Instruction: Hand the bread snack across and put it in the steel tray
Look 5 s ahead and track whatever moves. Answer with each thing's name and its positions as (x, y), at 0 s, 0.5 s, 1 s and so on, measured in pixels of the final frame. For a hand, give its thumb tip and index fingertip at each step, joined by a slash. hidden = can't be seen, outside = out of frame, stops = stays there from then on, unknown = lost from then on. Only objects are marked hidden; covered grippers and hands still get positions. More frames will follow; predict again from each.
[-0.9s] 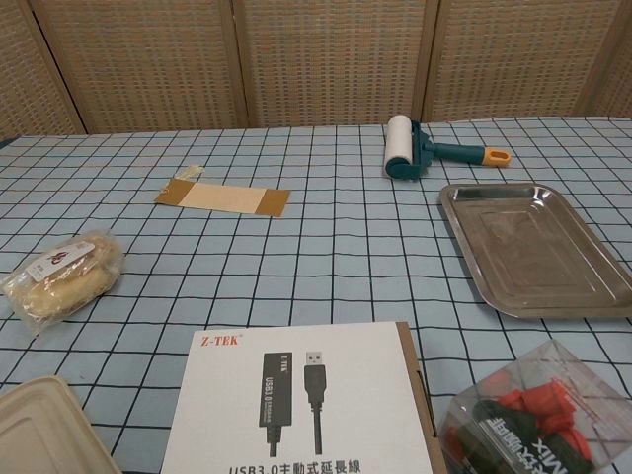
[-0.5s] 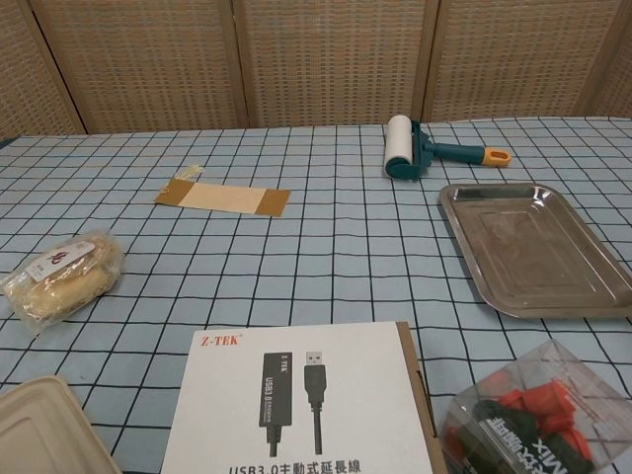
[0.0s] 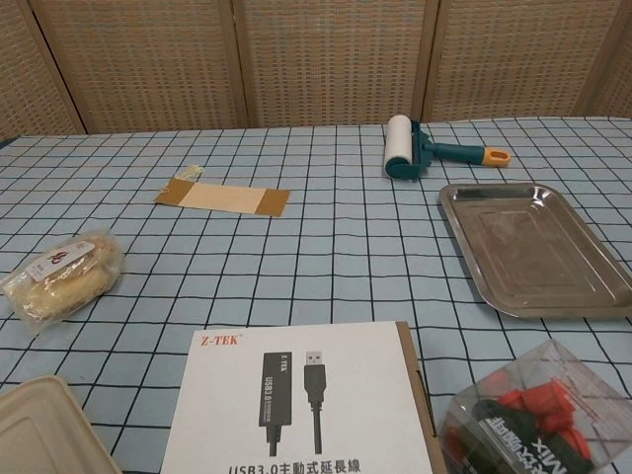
bread snack in clear wrapper: (64, 277) (64, 277) (67, 279) (88, 267) (194, 207) (320, 180) (403, 227) (410, 243) stops
left robot hand: outside (5, 300)/(45, 200) (58, 314)/(93, 226) (95, 295)/(115, 223) (197, 237)/(216, 161) (318, 209)/(339, 136) (374, 200)/(407, 111) (247, 178)/(285, 72) outside outside outside
right robot hand: outside outside outside outside outside outside outside outside outside (502, 236)/(449, 126) (438, 275)/(385, 188)

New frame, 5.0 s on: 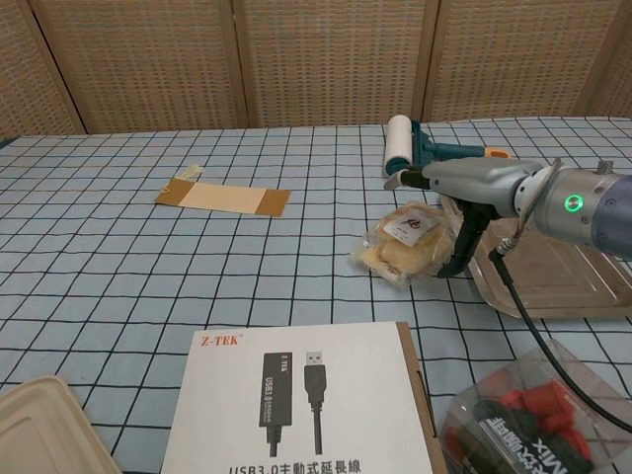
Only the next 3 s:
bread snack in clear wrapper: (410, 243) (406, 246) (421, 235) (509, 166) (547, 210) (544, 241) (544, 241)
right robot hand: (438, 275)/(385, 188) (426, 287)/(383, 216) (429, 270)/(402, 207) (505, 201)/(489, 136) (549, 243)/(534, 181) (590, 220)/(560, 142) outside

